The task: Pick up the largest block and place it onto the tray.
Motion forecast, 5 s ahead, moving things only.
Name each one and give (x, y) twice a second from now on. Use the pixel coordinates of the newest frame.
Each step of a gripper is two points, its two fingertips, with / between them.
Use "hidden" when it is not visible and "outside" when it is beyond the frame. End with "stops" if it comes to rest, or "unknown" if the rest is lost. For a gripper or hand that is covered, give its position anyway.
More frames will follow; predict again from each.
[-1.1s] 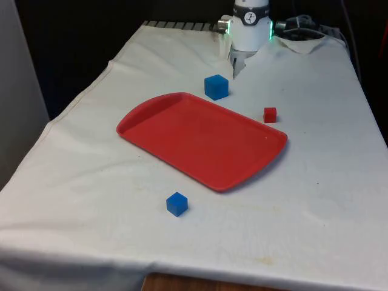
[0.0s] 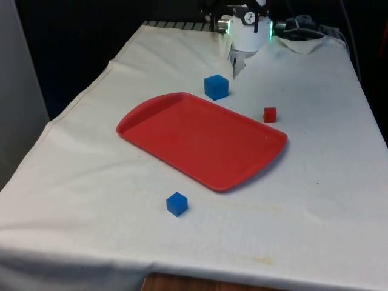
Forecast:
large blue cube: (216, 87) (216, 87) (216, 87) (216, 87) (216, 87) (216, 87) (217, 87) (218, 87) (219, 87) (220, 81) (219, 76)
black two-finger gripper: (212, 32)/(256, 32) (209, 44)/(249, 44) (205, 53)/(243, 52) (205, 61)/(242, 59) (206, 67)/(241, 63) (204, 78)/(237, 73) (205, 82)/(234, 77) (207, 86)/(231, 81) (208, 87)/(229, 83) (209, 82)/(230, 78) (207, 77)/(229, 74)

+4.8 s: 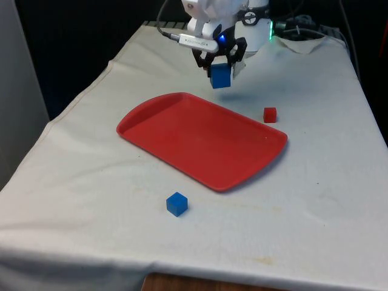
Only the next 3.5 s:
large blue cube: (220, 76) (217, 76) (214, 77) (210, 85) (204, 98) (196, 112) (194, 126) (194, 129)
black two-finger gripper: (209, 77)/(230, 73) (205, 77)/(227, 74) (202, 78)/(224, 77) (198, 85)/(222, 85) (191, 98)/(215, 98) (184, 112)/(208, 113) (179, 119)/(208, 120) (174, 118)/(212, 119)

